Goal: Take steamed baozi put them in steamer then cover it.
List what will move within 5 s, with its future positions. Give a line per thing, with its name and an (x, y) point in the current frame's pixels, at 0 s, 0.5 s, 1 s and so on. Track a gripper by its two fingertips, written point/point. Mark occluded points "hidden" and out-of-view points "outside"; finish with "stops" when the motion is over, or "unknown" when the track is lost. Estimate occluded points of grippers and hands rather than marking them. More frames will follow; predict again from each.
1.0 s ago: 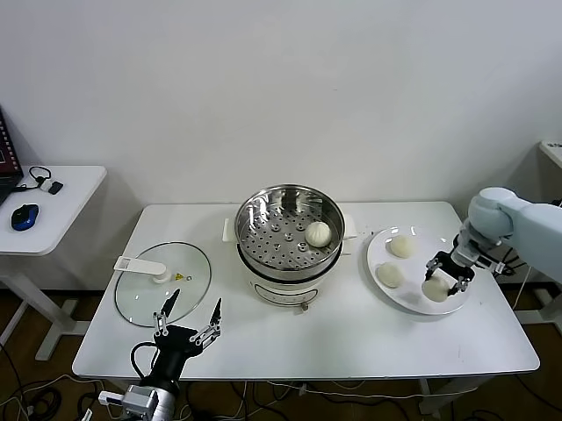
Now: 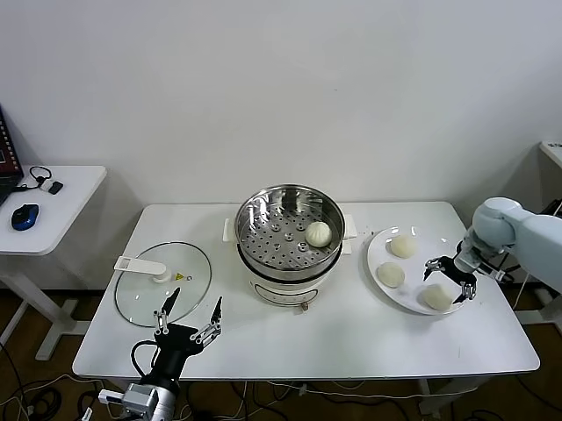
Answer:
white baozi: (318, 233) (318, 233) (318, 233) (318, 233) (318, 233) (318, 233) (318, 230) (320, 218) (362, 189) (421, 213) (448, 242)
left gripper: (179, 288)/(221, 296) (180, 284)/(222, 294) (178, 283)/(220, 292) (173, 282)/(216, 292) (169, 282)/(211, 291) (164, 282)/(206, 290) (160, 282)/(202, 289) (157, 281)/(200, 289) (159, 280)/(202, 288) (158, 283)/(201, 291) (158, 287)/(201, 294)
right gripper: (424, 280)/(453, 303) (403, 239)/(431, 262) (370, 200)/(391, 227) (338, 199)/(349, 226) (329, 208)/(339, 233) (320, 216)/(328, 240) (313, 220)/(320, 242) (316, 208)/(322, 230) (359, 179)/(366, 201) (418, 202)/(424, 226) (446, 230)/(450, 254)

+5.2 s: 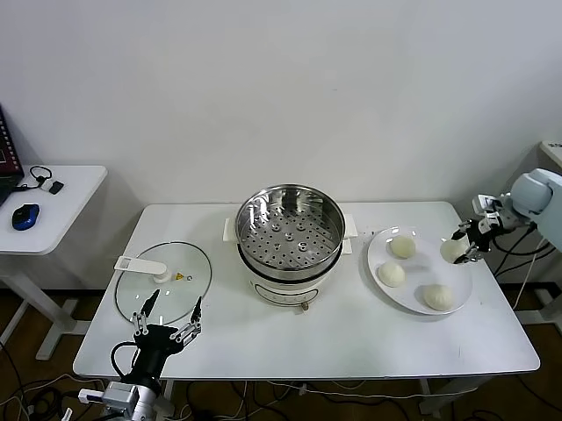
white baozi: (453, 251) (450, 256) (447, 262) (446, 264) (446, 264) (446, 264) (446, 264) hidden (446, 264) stops
right gripper: (450, 239)/(455, 262) (450, 241)/(453, 266) (449, 244)/(451, 270) (449, 221)/(447, 249) (452, 169)/(437, 198) (446, 114)/(416, 143) (421, 87)/(383, 113) (417, 136)/(377, 150) (406, 220)/(368, 227) (398, 270)/(360, 276) (398, 291)/(359, 296)

